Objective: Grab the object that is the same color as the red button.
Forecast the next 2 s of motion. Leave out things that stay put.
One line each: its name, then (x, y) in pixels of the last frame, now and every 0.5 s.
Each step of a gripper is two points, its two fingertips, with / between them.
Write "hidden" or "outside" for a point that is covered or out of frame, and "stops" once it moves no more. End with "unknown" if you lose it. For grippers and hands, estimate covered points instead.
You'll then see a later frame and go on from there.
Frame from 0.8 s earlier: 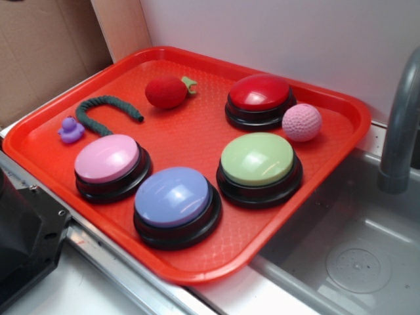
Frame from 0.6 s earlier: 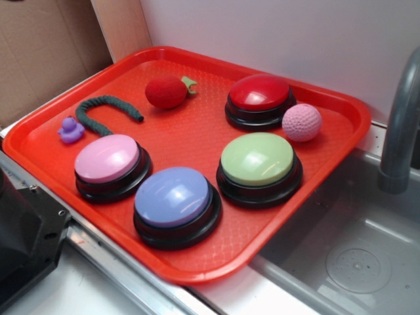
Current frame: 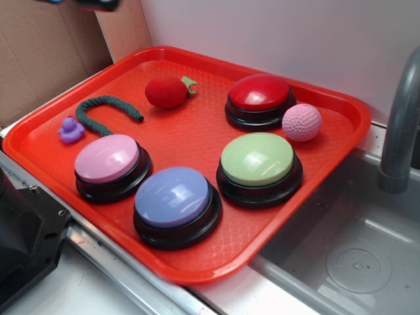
red toy radish with green stem: (169, 91) (169, 91) (164, 92) (158, 93) (157, 82)
robot's right gripper: (63, 5)/(105, 10) (146, 57)/(187, 60) (158, 85)/(192, 95) (151, 92)/(176, 103) (153, 90)/(171, 97)

